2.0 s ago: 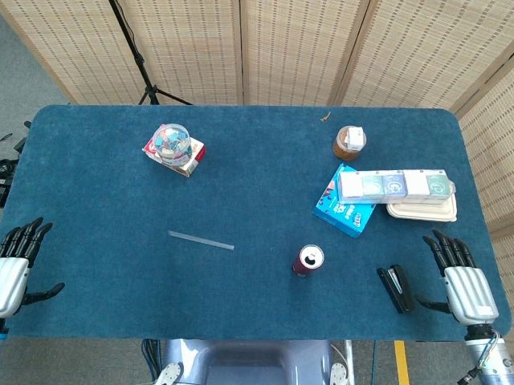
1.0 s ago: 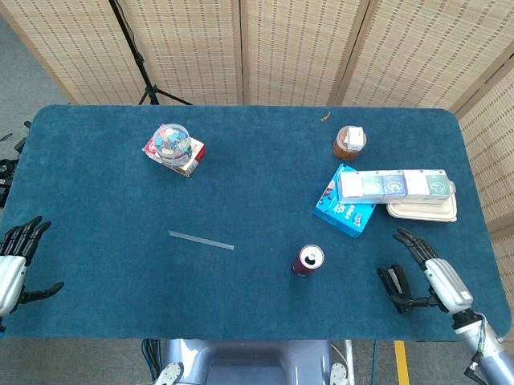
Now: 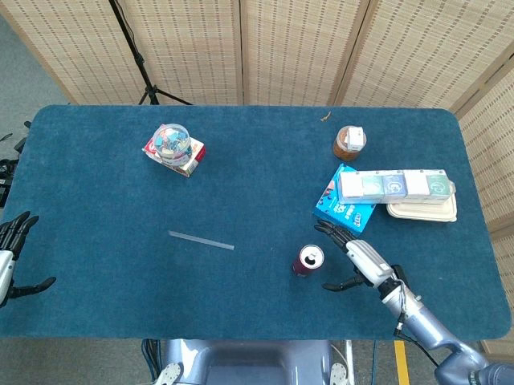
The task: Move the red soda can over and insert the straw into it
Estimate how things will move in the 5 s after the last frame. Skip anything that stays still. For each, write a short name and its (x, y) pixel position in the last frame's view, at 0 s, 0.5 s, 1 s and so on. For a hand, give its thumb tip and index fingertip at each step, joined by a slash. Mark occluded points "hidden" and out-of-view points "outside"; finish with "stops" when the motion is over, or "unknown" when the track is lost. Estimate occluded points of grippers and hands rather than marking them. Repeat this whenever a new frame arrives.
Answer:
red soda can: (308, 261) (308, 261) (308, 261) (303, 253) (289, 234) (256, 219) (237, 214) (233, 212) (233, 213) (238, 211) (228, 215)
right robot hand: (322, 286)/(314, 226) (311, 278)/(305, 232) (304, 275)/(301, 242) (296, 264)/(295, 238) (282, 245)/(279, 220) (251, 230)/(246, 205) (231, 225)/(226, 199) (227, 223)/(222, 197) (227, 225)/(222, 199) (230, 222)/(218, 187) (231, 221)/(218, 183)

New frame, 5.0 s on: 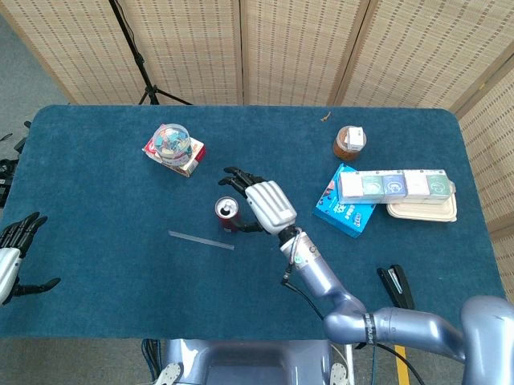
left robot hand: (60, 279)/(47, 217) (66, 278)/(55, 217) (95, 274)/(94, 214) (139, 266)/(148, 225) (171, 254)/(178, 228) (197, 252)/(202, 232) (213, 253)/(218, 235) (216, 251)/(222, 239) (217, 252)/(222, 243) stops
right robot hand: (231, 221)/(218, 183) (252, 215)/(238, 176) (347, 240)/(334, 190) (404, 277)/(403, 221) (416, 285)/(422, 230) stops

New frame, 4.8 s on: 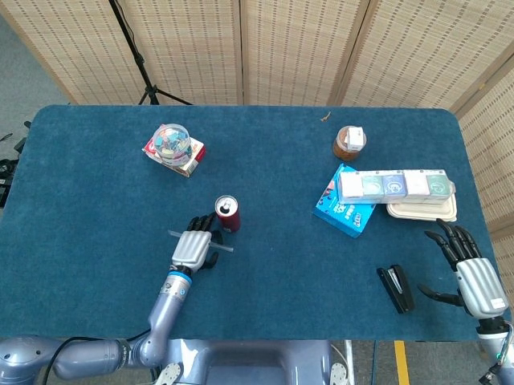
clear plastic straw: (201, 241) (200, 242) (200, 242) (200, 243) (200, 243) (201, 244) (196, 241) (185, 236) (175, 226) (195, 212) (219, 200)
left robot hand: (217, 252)/(222, 244) (215, 252)/(219, 244) (214, 252)/(218, 245) (214, 252)/(218, 246) (214, 251)/(218, 247) (215, 252)/(218, 248) (211, 249)/(214, 245) (199, 245)/(202, 241) (189, 238)/(193, 233) (199, 225)/(203, 221) (221, 208)/(224, 203)
right robot hand: (418, 285)/(425, 232) (418, 286)/(424, 232) (418, 286)/(424, 232) (418, 286)/(425, 232) (418, 286)/(425, 232) (418, 286)/(424, 233) (418, 286)/(424, 233) (416, 286)/(421, 234) (412, 289)/(414, 237) (413, 289)/(416, 236) (414, 287)/(418, 234)

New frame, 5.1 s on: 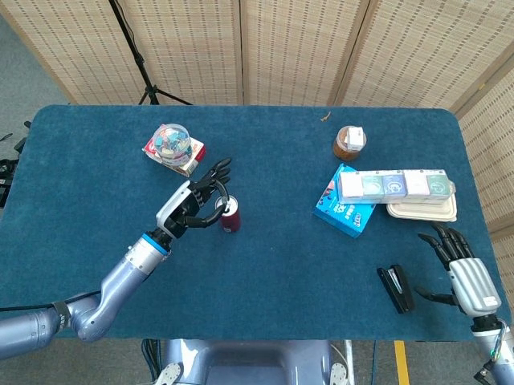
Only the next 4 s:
clear plastic straw: (223, 198) (220, 197) (224, 200) (225, 199) (227, 200) (227, 203) (226, 208) stops
left robot hand: (225, 205)/(228, 200) (219, 202)/(223, 197) (222, 205)/(226, 199) (224, 203)/(227, 198) (225, 202)/(229, 196) (226, 202)/(229, 193) (227, 203)/(233, 188) (218, 201)/(221, 179) (205, 195)/(209, 168)

